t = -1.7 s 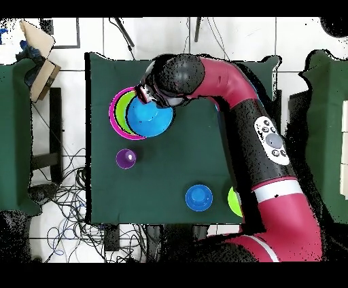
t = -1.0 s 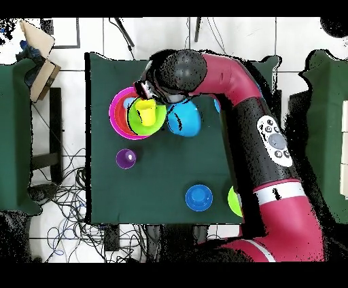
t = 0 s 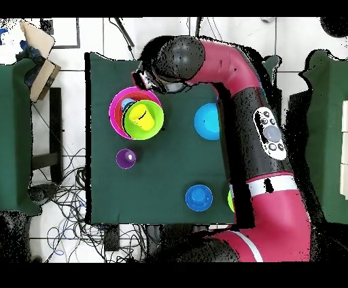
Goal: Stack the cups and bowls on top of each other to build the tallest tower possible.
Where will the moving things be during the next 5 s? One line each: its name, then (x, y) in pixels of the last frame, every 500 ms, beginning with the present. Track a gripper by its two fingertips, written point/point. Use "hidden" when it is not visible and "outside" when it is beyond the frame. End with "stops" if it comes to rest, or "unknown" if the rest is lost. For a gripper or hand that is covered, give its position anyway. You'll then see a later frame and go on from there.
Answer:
gripper: (142, 81)/(154, 76) (156, 95)/(167, 89) (167, 106)/(178, 100) (176, 104)/(187, 100) (185, 116)/(196, 114) (183, 127)/(194, 125) (160, 122)/(171, 120) (151, 115)/(163, 114) (163, 118)/(175, 118) (156, 121)/(168, 120) (146, 126)/(158, 125)

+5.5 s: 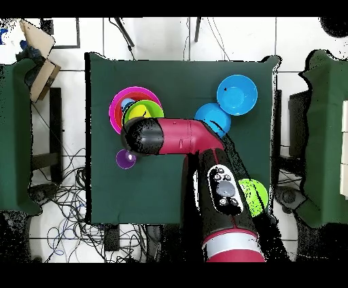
gripper: (143, 127)/(155, 126) (140, 128)/(151, 127) (139, 130)/(151, 128) (139, 133)/(150, 131) (139, 135)/(150, 133) (139, 134)/(150, 133) (139, 135)/(149, 134) stops

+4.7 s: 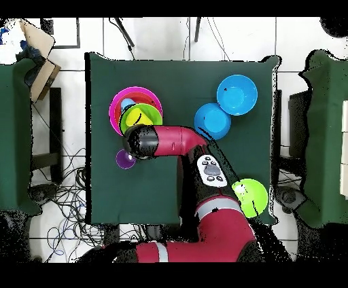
gripper: (138, 137)/(149, 136) (138, 137)/(149, 136) (137, 137)/(148, 135) (137, 133)/(148, 132) (137, 131)/(147, 130) (136, 132)/(147, 131) (136, 129)/(147, 128) (136, 126)/(147, 125) (135, 127)/(146, 126) (131, 137)/(142, 135) (130, 146)/(140, 145)

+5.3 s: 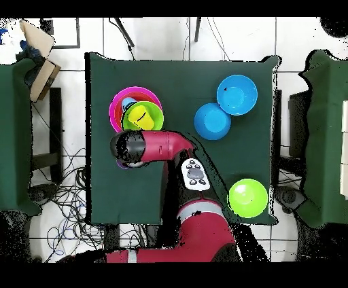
green bowl: (144, 121) (144, 121) (144, 121) (144, 121) (144, 121) (144, 121) (144, 121) (146, 117) (148, 114) (148, 112) (148, 109)
yellow cup: (141, 118) (141, 118) (141, 118) (141, 118) (141, 118) (141, 118) (141, 118) (143, 117) (148, 114) (149, 112) (148, 109)
gripper: (131, 149)/(141, 147) (134, 154)/(145, 153) (135, 156)/(145, 155) (134, 157)/(144, 156) (129, 161)/(139, 160) (135, 158)/(135, 158) (135, 153)/(135, 153) (142, 144)/(142, 144) (151, 142)/(151, 142) (158, 140)/(158, 140) (157, 135)/(157, 135)

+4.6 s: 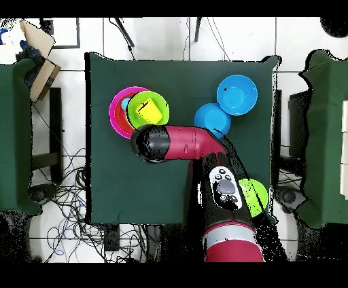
green bowl: (148, 111) (148, 109) (145, 119) stops
yellow cup: (149, 111) (147, 109) hidden (146, 116) (146, 116) (146, 116) (146, 116) (146, 116) (146, 118) stops
gripper: (158, 139)/(158, 139) (158, 132)/(158, 132) (159, 117)/(159, 117) (159, 108)/(159, 108) (157, 105)/(157, 105) (158, 104)/(158, 104) (158, 106)/(158, 106) (158, 107)/(158, 107) (158, 106)/(158, 106) (158, 106)/(158, 106) (155, 103)/(155, 103)

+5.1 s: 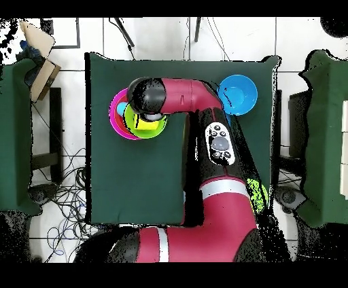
gripper: (154, 103)/(154, 103) (145, 104)/(156, 102) (144, 104)/(155, 103) (143, 104)/(155, 102) (151, 101)/(163, 100) (164, 105)/(176, 105) (191, 117)/(203, 117) (218, 136)/(230, 134) (209, 143)/(219, 139) (185, 146)/(195, 140) (175, 155)/(184, 148)

